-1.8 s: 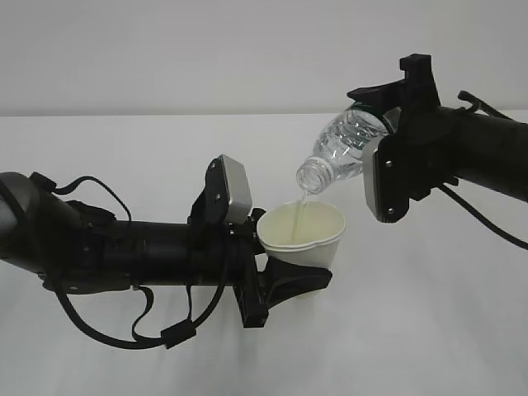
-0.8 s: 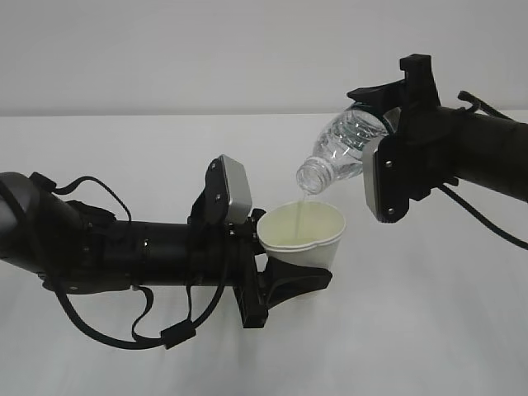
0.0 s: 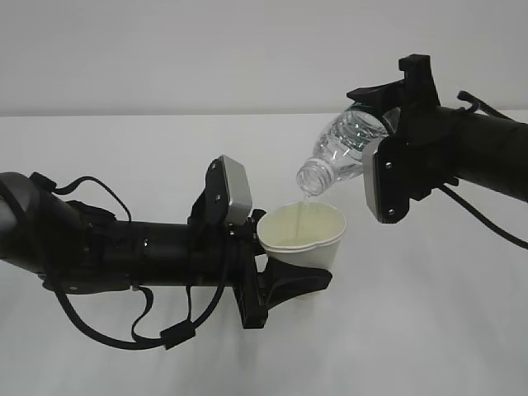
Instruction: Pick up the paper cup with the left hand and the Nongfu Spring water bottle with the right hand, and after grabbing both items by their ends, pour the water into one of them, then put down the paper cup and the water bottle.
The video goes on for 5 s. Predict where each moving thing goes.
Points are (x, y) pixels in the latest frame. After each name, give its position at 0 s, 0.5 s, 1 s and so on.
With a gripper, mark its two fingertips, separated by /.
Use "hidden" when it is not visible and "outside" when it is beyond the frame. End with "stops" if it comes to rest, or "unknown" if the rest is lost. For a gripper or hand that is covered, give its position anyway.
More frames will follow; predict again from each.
robot's left gripper: (315, 247)/(327, 277) (315, 247)/(327, 277) (315, 250)/(327, 281) (316, 252)/(327, 282) (315, 257)/(326, 288) (315, 257)/(326, 288) (315, 257)/(326, 288) (315, 257)/(326, 288) (314, 253)/(326, 282) stops

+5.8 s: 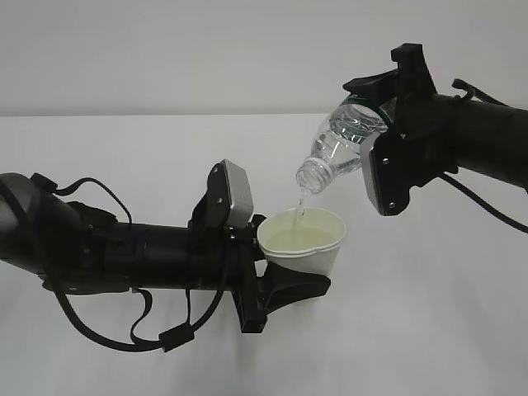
white paper cup: (301, 252) (301, 252) (301, 251) (301, 248) (300, 245) (300, 242) (299, 239) (299, 237) (298, 235) (297, 231) (297, 228)
clear water bottle with green label: (351, 134) (352, 135) (354, 138) (356, 133) (366, 123) (380, 109) (399, 91) (419, 72) (437, 59) (448, 68) (450, 84)
robot's left gripper: (314, 253)/(326, 282) (314, 253)/(326, 282) (314, 253)/(326, 282) (315, 249)/(327, 278) (314, 246)/(327, 274) (314, 243)/(327, 271) (313, 239)/(326, 267) (312, 238)/(326, 266) (312, 237)/(326, 264) (312, 230)/(326, 257) (311, 229)/(326, 255)
robot's right gripper: (358, 124)/(352, 89) (358, 127)/(352, 91) (357, 135)/(354, 98) (353, 133)/(355, 94) (359, 126)/(370, 86) (368, 121)/(388, 83) (380, 111)/(408, 76) (397, 103)/(430, 75) (406, 98)/(443, 77) (419, 97)/(458, 84) (411, 129)/(447, 118)

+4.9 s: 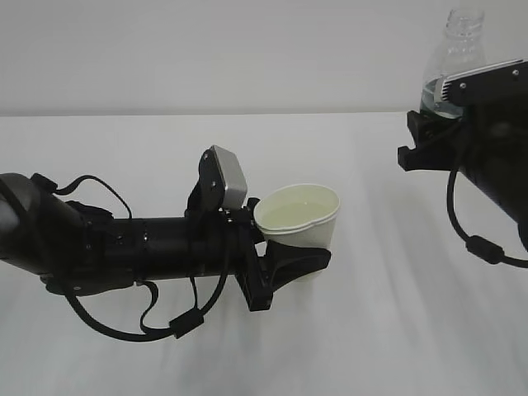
white paper cup: (297, 229) (297, 227) (296, 225) (295, 223) (295, 221) stops
clear water bottle with green label: (451, 80) (443, 106) (436, 127) (432, 136) (428, 144) (421, 150) (419, 154) (417, 156) stops
robot's left gripper: (311, 229)/(326, 255) (311, 228)/(326, 254) (310, 226)/(325, 252) (308, 223)/(324, 248) stops
robot's right gripper: (413, 121)/(451, 111) (405, 145)/(440, 137) (407, 153)/(440, 148) (404, 160)/(434, 156) (398, 166)/(427, 164) (391, 169)/(419, 167) (391, 170)/(418, 169) (391, 170)/(419, 168) (385, 171)/(418, 168) (381, 173)/(420, 170) (384, 174)/(424, 171)

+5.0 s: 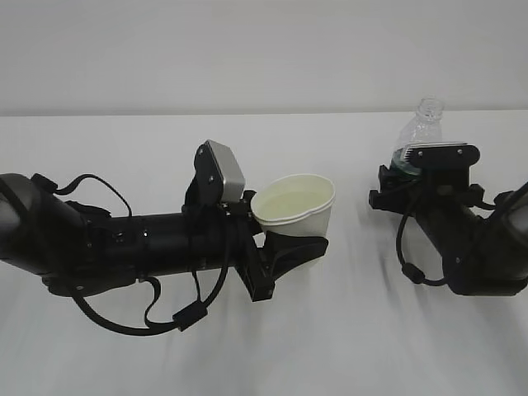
white paper cup: (294, 218) (292, 214) (287, 206) (269, 193) (227, 174) (180, 157) (143, 146) (125, 152) (113, 165) (102, 177) (103, 180)
robot's left gripper: (307, 219)/(323, 244) (306, 216)/(322, 240) (300, 207)/(318, 229) (283, 194)/(302, 213) (234, 177)/(253, 192) (185, 160)/(205, 171) (146, 152)/(168, 160) (113, 147)/(136, 153) (105, 174)/(128, 179) (106, 181)/(129, 186) (104, 181)/(133, 187)
robot's right gripper: (383, 175)/(423, 172) (393, 169)/(435, 166) (398, 180)/(441, 176) (409, 187)/(454, 181) (404, 188)/(449, 181) (409, 171)/(455, 163) (412, 168)/(459, 160) (410, 171)/(457, 161) (410, 173)/(457, 163) (407, 181)/(453, 170) (407, 183)/(453, 172)

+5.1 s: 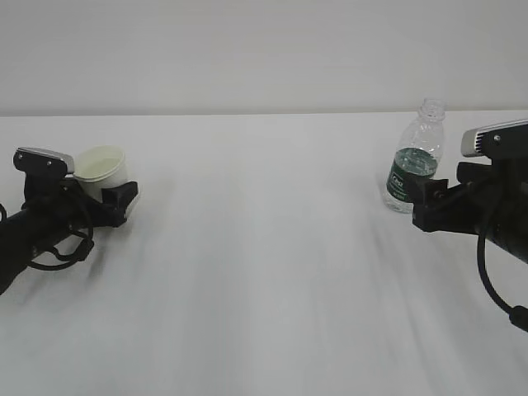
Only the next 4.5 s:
robot's left gripper: (104, 181)/(134, 187) (94, 179)/(130, 186) (84, 189)/(121, 195) (71, 191)/(109, 198) (49, 147)/(90, 153) (16, 109)/(61, 116) outside/(36, 96) outside outside outside/(17, 109)
robot's right gripper: (407, 183)/(453, 172) (406, 184)/(452, 173) (406, 184)/(452, 173) (409, 180)/(455, 170) (419, 175)/(467, 165) (432, 169)/(482, 160) (451, 161)/(504, 154) (473, 159)/outside (495, 164)/outside (499, 179)/outside

